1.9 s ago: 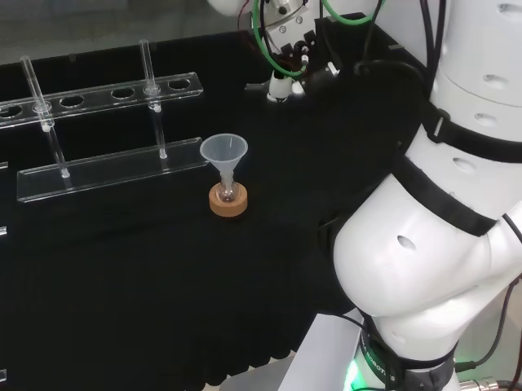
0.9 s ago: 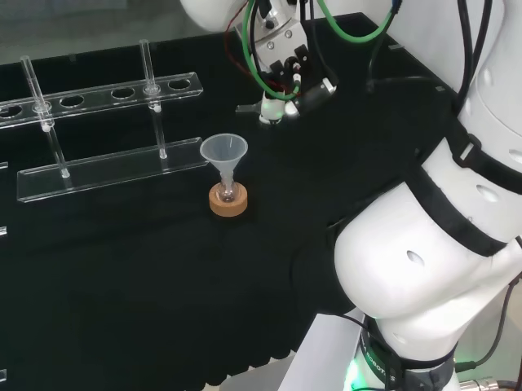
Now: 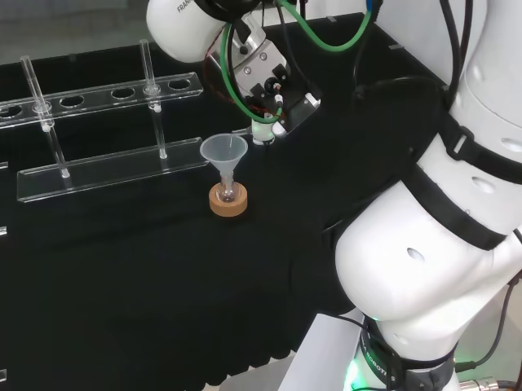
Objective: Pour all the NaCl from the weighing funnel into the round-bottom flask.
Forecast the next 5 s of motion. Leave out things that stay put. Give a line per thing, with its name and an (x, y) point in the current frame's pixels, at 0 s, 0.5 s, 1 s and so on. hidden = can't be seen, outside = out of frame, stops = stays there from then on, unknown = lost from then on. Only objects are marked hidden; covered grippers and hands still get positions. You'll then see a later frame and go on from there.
glass weighing funnel: (265, 127) (267, 129) (263, 130) (260, 131) (258, 132) (256, 133) (252, 133) (250, 133) stops
robot's hand: (273, 140) (277, 141) (274, 141) (271, 140) (269, 137) (268, 140) (265, 138) (264, 137) stops

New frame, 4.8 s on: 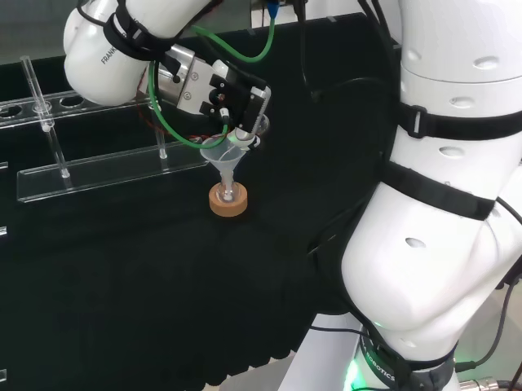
robot's hand: (262, 135) (264, 133) (264, 132) (261, 130) stops

